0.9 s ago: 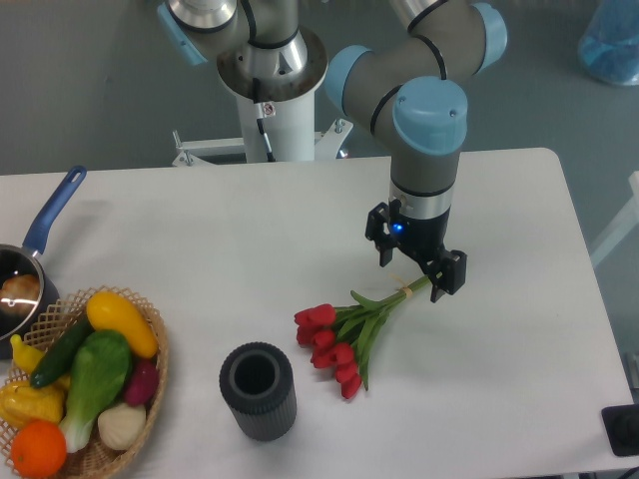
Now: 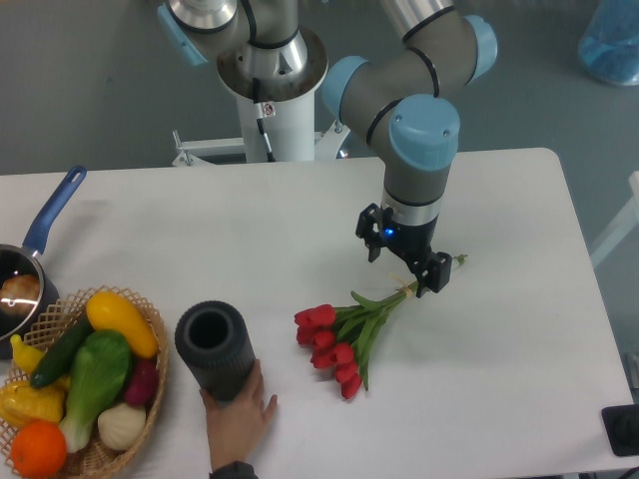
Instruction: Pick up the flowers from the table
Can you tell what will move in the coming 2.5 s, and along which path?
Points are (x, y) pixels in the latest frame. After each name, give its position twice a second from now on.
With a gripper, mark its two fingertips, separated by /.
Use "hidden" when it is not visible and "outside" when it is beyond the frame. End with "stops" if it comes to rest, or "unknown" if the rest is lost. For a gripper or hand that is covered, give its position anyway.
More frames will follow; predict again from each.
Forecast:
bunch of red tulips: (365, 323) (365, 323) (365, 323) (372, 320) (379, 316) (384, 313)
gripper: (420, 291)/(376, 259) (387, 306)/(348, 271) (385, 330)/(345, 297) (370, 332)/(346, 311) (360, 322)/(357, 319) (390, 311)/(387, 309)

